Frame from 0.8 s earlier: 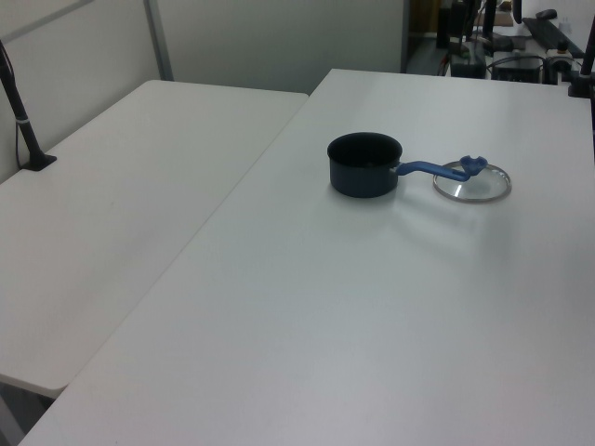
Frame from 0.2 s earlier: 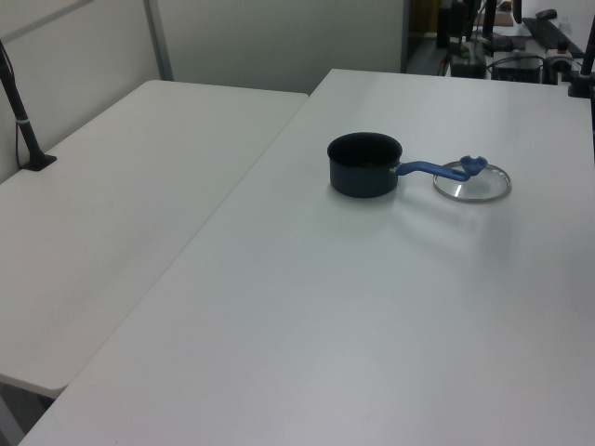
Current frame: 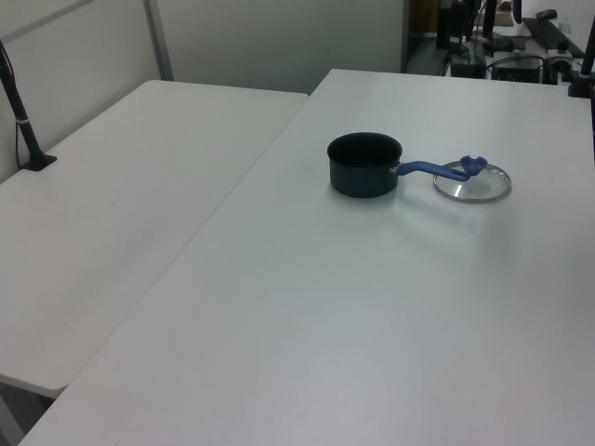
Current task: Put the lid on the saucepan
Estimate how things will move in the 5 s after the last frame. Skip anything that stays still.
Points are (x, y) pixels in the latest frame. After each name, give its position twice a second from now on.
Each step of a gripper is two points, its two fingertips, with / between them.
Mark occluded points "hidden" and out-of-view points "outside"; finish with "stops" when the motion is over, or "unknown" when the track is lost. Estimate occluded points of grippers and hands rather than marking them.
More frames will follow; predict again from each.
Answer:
glass lid with blue knob: (472, 179) (472, 179) (472, 179) (472, 179) (472, 179) (469, 177) (464, 153) (429, 99) (391, 108) (371, 125) (367, 141)
gripper: (467, 36)/(455, 54) (484, 37)/(479, 55) (495, 107)/(488, 126) (488, 145)/(479, 164) (477, 158)/(467, 177) (470, 169)/(463, 180) (465, 146)/(459, 156) (435, 81)/(425, 90) (387, 100)/(376, 110) (374, 112)/(363, 123) (371, 132)/(360, 144)

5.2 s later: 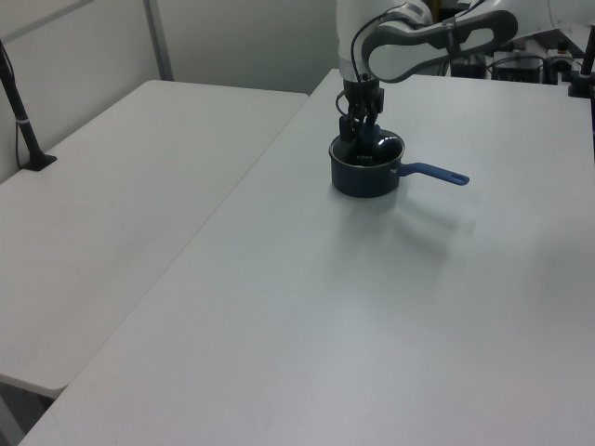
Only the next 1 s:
gripper: (370, 135)/(358, 147) (373, 129)/(353, 148) (397, 74)/(370, 92)

